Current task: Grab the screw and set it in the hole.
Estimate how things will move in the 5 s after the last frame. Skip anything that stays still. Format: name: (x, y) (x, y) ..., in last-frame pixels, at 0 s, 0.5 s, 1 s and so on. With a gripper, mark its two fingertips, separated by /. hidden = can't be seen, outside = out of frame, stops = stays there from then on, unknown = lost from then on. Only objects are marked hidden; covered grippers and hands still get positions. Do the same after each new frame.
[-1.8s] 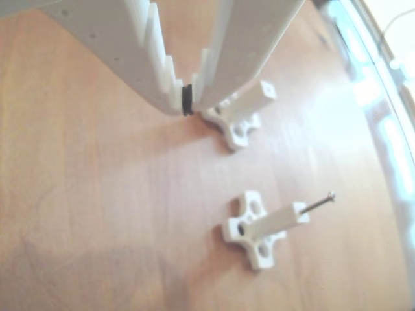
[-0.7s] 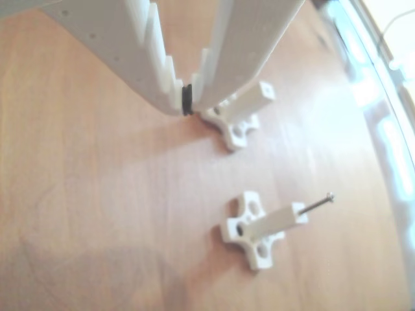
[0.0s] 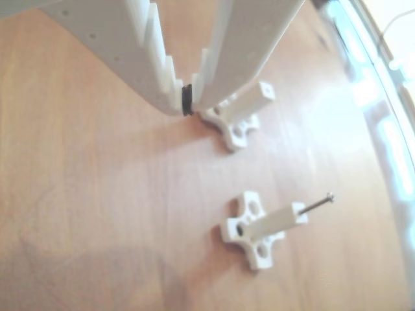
silver screw: (314, 205) (314, 205) (338, 186) (334, 182) (314, 188) (281, 192) (252, 182) (245, 159) (226, 154) (215, 145) (213, 138)
white gripper: (185, 113)/(190, 112) (185, 113)/(190, 112) (185, 113)/(190, 113) (185, 114)/(190, 113) (185, 114)/(190, 114) (185, 116)/(190, 115) (185, 116)/(192, 116) (186, 116)/(214, 116) (186, 115)/(226, 117) (186, 115)/(233, 117) (186, 115)/(234, 116)

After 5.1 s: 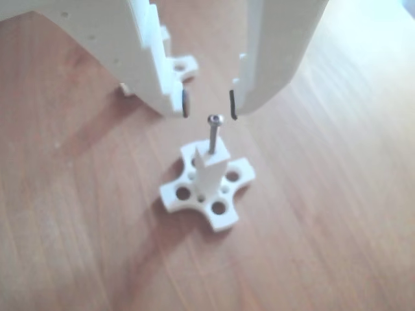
silver screw: (213, 137) (215, 133) (211, 132) (208, 125) (202, 115) (207, 106) (203, 107) (200, 108) (196, 108) (192, 108) (191, 107)
white gripper: (186, 115)/(234, 116) (186, 115)/(234, 116) (186, 115)/(234, 116) (186, 115)/(234, 116) (186, 114)/(231, 116) (186, 114)/(226, 115) (186, 114)/(218, 115) (186, 114)/(210, 115) (186, 115)/(202, 115) (186, 115)/(197, 115) (186, 115)/(196, 115)

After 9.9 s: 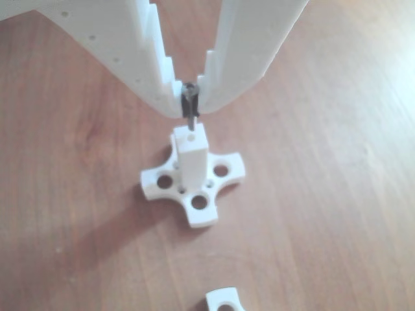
silver screw: (191, 106) (191, 106) (191, 106) (191, 106) (191, 106) (191, 107) (191, 106) (190, 106) (190, 106) (190, 106) (195, 95)
white gripper: (186, 115)/(196, 114) (186, 115)/(196, 114) (186, 115)/(196, 115) (186, 115)/(196, 114) (186, 115)/(196, 114) (186, 115)/(196, 115) (186, 115)/(196, 114) (186, 115)/(196, 114) (186, 115)/(196, 114) (186, 115)/(196, 114) (186, 114)/(214, 114)

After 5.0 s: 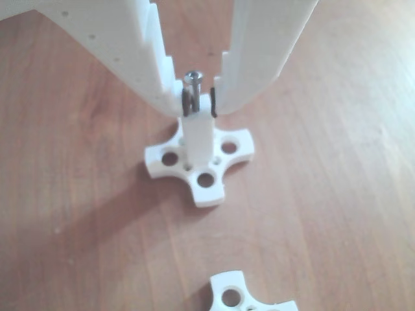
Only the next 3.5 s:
silver screw: (195, 95) (231, 102) (267, 110) (243, 150) (300, 122) (329, 91) (294, 110) (291, 106)
white gripper: (186, 114)/(214, 114) (186, 114)/(288, 109) (186, 115)/(361, 104) (186, 114)/(270, 113) (185, 114)/(201, 114) (185, 113)/(190, 113) stops

